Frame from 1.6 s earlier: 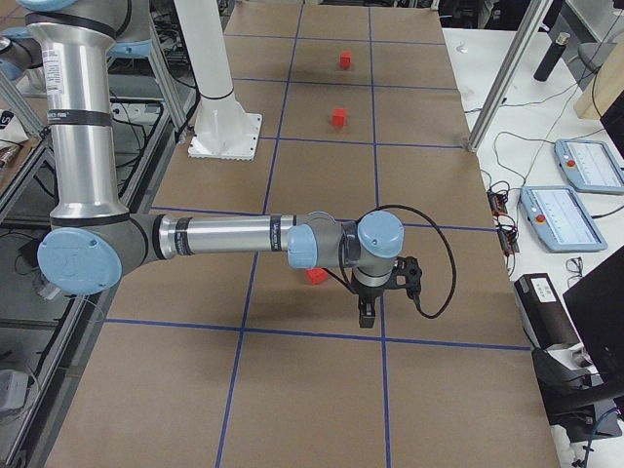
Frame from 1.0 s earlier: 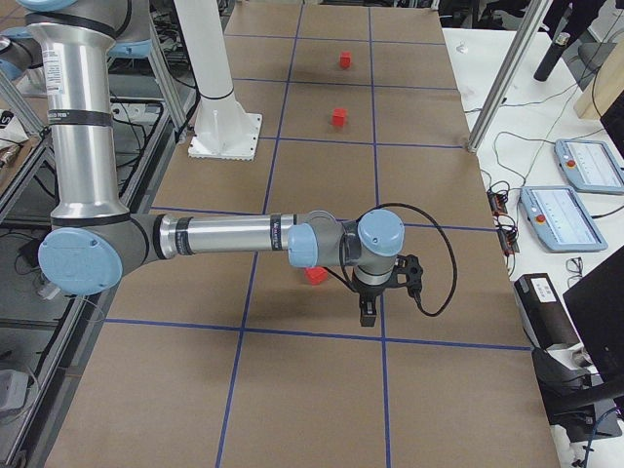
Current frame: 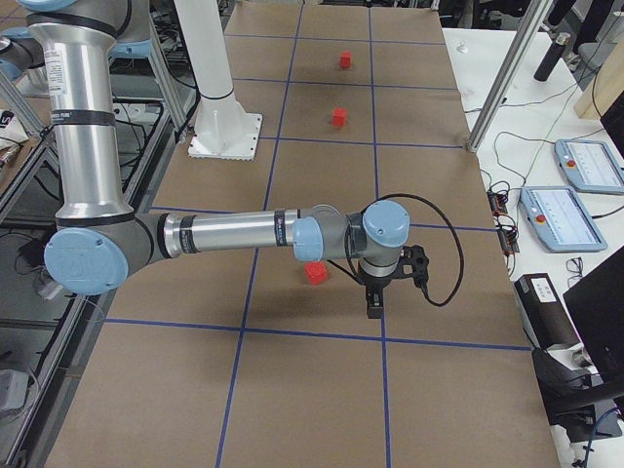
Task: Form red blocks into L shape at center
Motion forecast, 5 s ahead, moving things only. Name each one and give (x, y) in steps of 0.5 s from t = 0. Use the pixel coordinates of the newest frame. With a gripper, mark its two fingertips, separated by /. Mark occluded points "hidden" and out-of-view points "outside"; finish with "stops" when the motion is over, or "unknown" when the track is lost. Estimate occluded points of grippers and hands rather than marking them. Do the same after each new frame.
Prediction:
red cube block: (338, 117) (338, 117) (338, 117) (338, 117) (338, 117) (338, 117) (338, 117) (344, 115) (354, 115) (371, 120) (372, 127)
robot's left gripper: (374, 2)/(368, 9) (360, 40)/(359, 47) (345, 79)/(343, 90) (346, 98)/(343, 110) (346, 101)/(344, 113) (343, 106)/(341, 118) (340, 111)/(337, 123) (340, 114)/(339, 122) (352, 109)/(353, 116) (371, 115)/(373, 122) (373, 123)/(374, 131)

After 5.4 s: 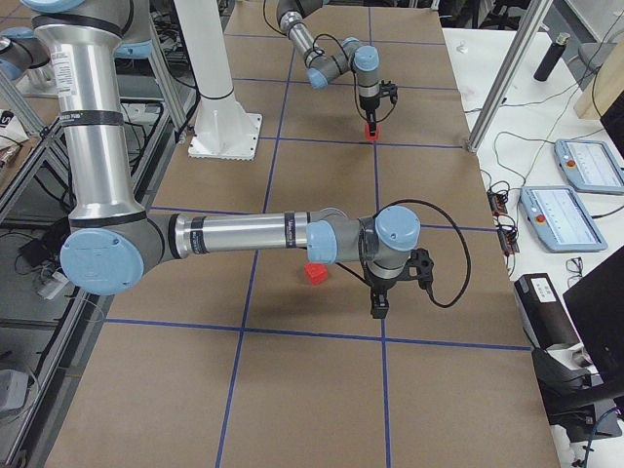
robot's left gripper: (371, 128)/(372, 136) (366, 131)/(367, 139) (364, 132)/(365, 141) (366, 128)/(367, 140) (384, 102)/(388, 115) (392, 92)/(397, 103) (393, 91)/(398, 103) (391, 92)/(396, 104) stops
robot's right gripper: (372, 279)/(375, 311) (372, 279)/(375, 312) (372, 279)/(375, 312) (373, 278)/(376, 310) (371, 251)/(377, 282) (344, 227)/(353, 254) (318, 248)/(331, 272) (310, 254)/(324, 278) stops

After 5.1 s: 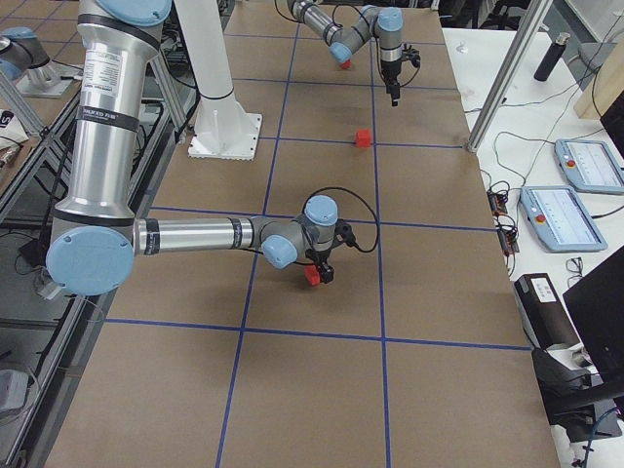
red cube block: (314, 274) (315, 275) (313, 275) (322, 243) (334, 202) (346, 162) (344, 138) (344, 133) (345, 133) stops
robot's left gripper: (389, 94)/(394, 106) (389, 95)/(394, 106) (389, 95)/(393, 106) (389, 94)/(394, 106) (391, 89)/(395, 101) (397, 70)/(398, 82) (402, 46)/(401, 57) stops
robot's right gripper: (309, 257)/(323, 280) (313, 261)/(324, 280) (313, 265)/(321, 279) (315, 255)/(322, 268) (346, 214)/(352, 227) (353, 162)/(357, 173) (343, 135)/(344, 145) (343, 125)/(343, 134) (346, 127)/(347, 136) stops

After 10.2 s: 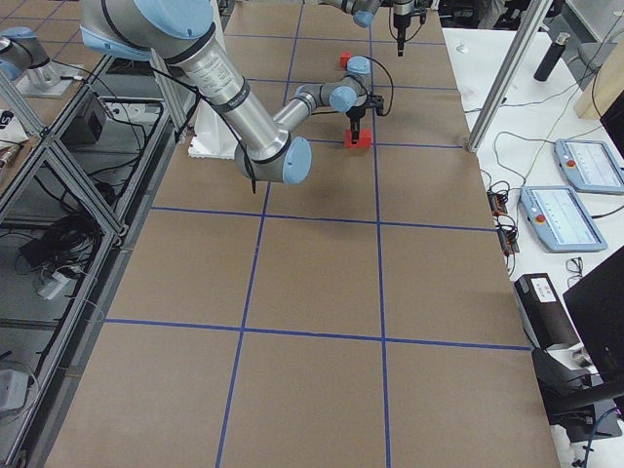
robot's left gripper: (400, 46)/(399, 56) (401, 46)/(399, 56) (401, 45)/(400, 56) (399, 44)/(399, 54) (382, 39)/(382, 49) (366, 37)/(368, 46) (360, 48)/(362, 57) (358, 52)/(357, 61) (356, 50)/(355, 59) stops
robot's right gripper: (353, 133)/(354, 143) (354, 132)/(355, 143) (361, 119)/(362, 134) (372, 105)/(372, 122) (385, 111)/(384, 128) (393, 124)/(391, 142) (392, 129)/(391, 146) (391, 131)/(389, 148) (387, 133)/(385, 150) (384, 135)/(382, 151) (381, 139)/(380, 156)

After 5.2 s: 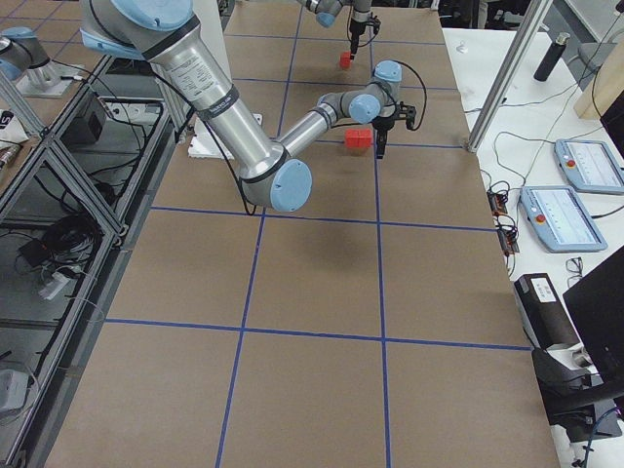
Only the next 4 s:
red cube block: (345, 59) (345, 59) (345, 59) (348, 59) (358, 57) (367, 55) (370, 71) (371, 91) (371, 111)
robot's left gripper: (351, 50)/(351, 60) (350, 52)/(349, 62) (348, 55)/(347, 65) (349, 57)/(349, 63) (356, 49)/(356, 56) (365, 48)/(372, 55) (375, 72)/(386, 76) (374, 92)/(386, 93) (366, 113)/(378, 113)
robot's right gripper: (381, 141)/(380, 158) (381, 141)/(380, 159) (381, 142)/(380, 159) (381, 143)/(380, 160) (388, 143)/(387, 161) (403, 157)/(404, 176) (417, 181)/(420, 203) (417, 204)/(422, 229) (418, 208)/(422, 234)

